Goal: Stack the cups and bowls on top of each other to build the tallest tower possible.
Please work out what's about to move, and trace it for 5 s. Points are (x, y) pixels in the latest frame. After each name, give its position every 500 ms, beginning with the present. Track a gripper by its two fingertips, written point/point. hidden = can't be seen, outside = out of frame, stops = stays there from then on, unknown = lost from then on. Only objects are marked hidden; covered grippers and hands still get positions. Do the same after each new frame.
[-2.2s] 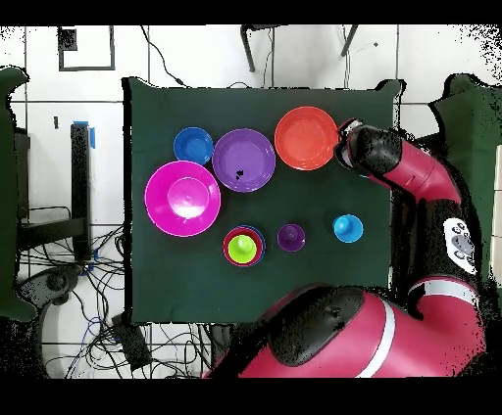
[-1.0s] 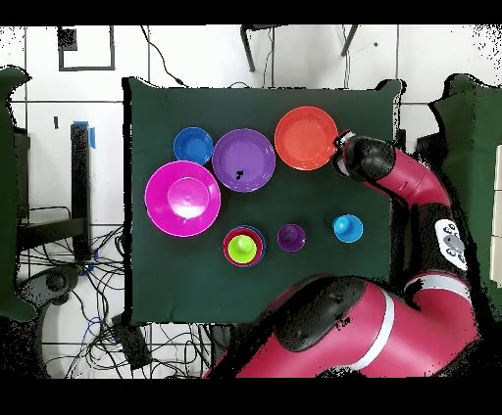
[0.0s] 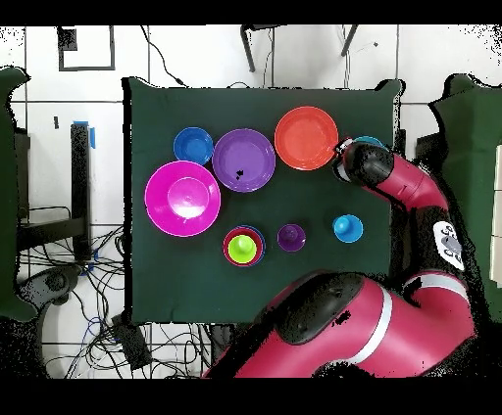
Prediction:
teal cup: (366, 157) (371, 154) (375, 152) (376, 152) hidden hidden hidden hidden hidden (311, 211) (297, 224)
gripper: (345, 149)/(354, 160) (351, 148)/(360, 159) (358, 145)/(367, 157) (362, 144)/(370, 155) (368, 149)/(368, 149) (368, 148)/(368, 148) (363, 146)/(363, 146) (353, 142)/(353, 142) (330, 159)/(330, 159) (308, 187)/(308, 187) (295, 206)/(295, 206)

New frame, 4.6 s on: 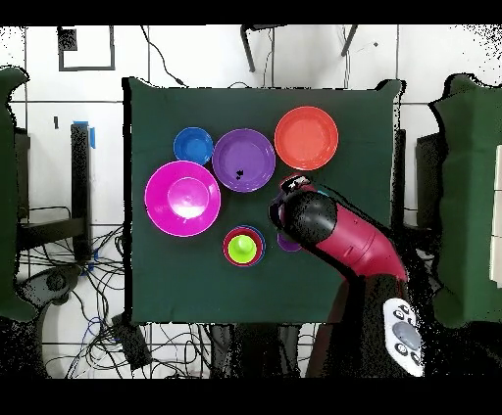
teal cup: (311, 211) (292, 230) hidden hidden (263, 232) (270, 222) (265, 217) (251, 219) (242, 221) (246, 221) (250, 218)
gripper: (305, 193)/(305, 193) (292, 208)/(292, 208) (273, 225)/(273, 225) (270, 224)/(270, 224) (259, 214)/(259, 214) (263, 202)/(263, 202) (263, 195)/(263, 195) (244, 199)/(244, 199) (239, 201)/(239, 201) (242, 201)/(242, 201) (246, 199)/(246, 199)

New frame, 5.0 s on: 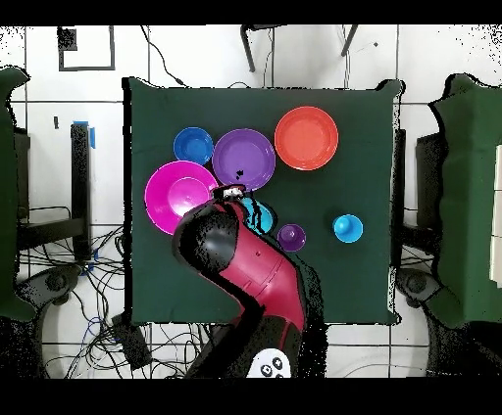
teal cup: (250, 218) (250, 218) (250, 218) (247, 224) (248, 232) (250, 240) hidden hidden hidden hidden hidden
gripper: (246, 199)/(246, 199) (247, 199)/(247, 199) (246, 199)/(246, 199) (240, 207)/(240, 207) (244, 214)/(244, 214) (248, 221)/(248, 221) (247, 225)/(247, 225) (249, 225)/(249, 225) (251, 223)/(251, 223) (249, 222)/(249, 222) (250, 217)/(250, 217)

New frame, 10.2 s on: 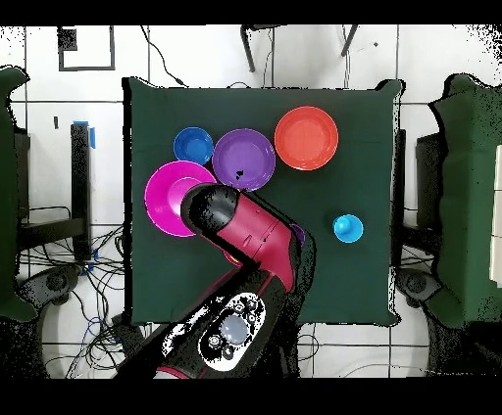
teal cup: hidden hidden hidden hidden hidden hidden (233, 243) (236, 248) (240, 252) stops
gripper: (247, 213)/(247, 213) (246, 211)/(246, 211) (244, 210)/(244, 210) (240, 210)/(240, 210) (239, 211)/(239, 211) (239, 213)/(239, 213) (236, 223)/(236, 223) (240, 228)/(240, 228) (247, 232)/(247, 232) (248, 234)/(248, 234) (248, 228)/(248, 228)

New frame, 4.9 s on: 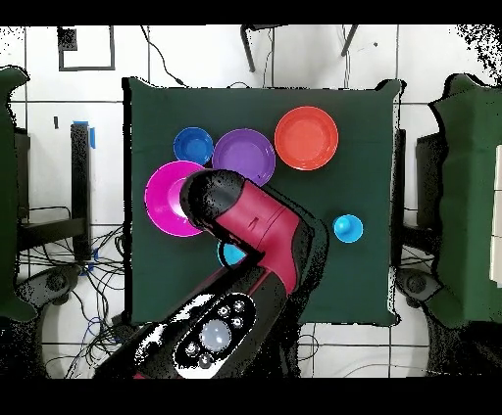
teal cup: (241, 250) (242, 250) (244, 250) (247, 248) (247, 246) (247, 241) (248, 235) (248, 233) (247, 232) (244, 230) (239, 228)
gripper: (248, 229)/(248, 229) (249, 227)/(249, 227) (251, 227)/(251, 227) (256, 225)/(256, 225) (254, 223)/(254, 223) (253, 220)/(253, 220) (254, 213)/(254, 213) (254, 213)/(254, 213) (254, 212)/(254, 212) (249, 211)/(249, 211) (243, 209)/(243, 209)

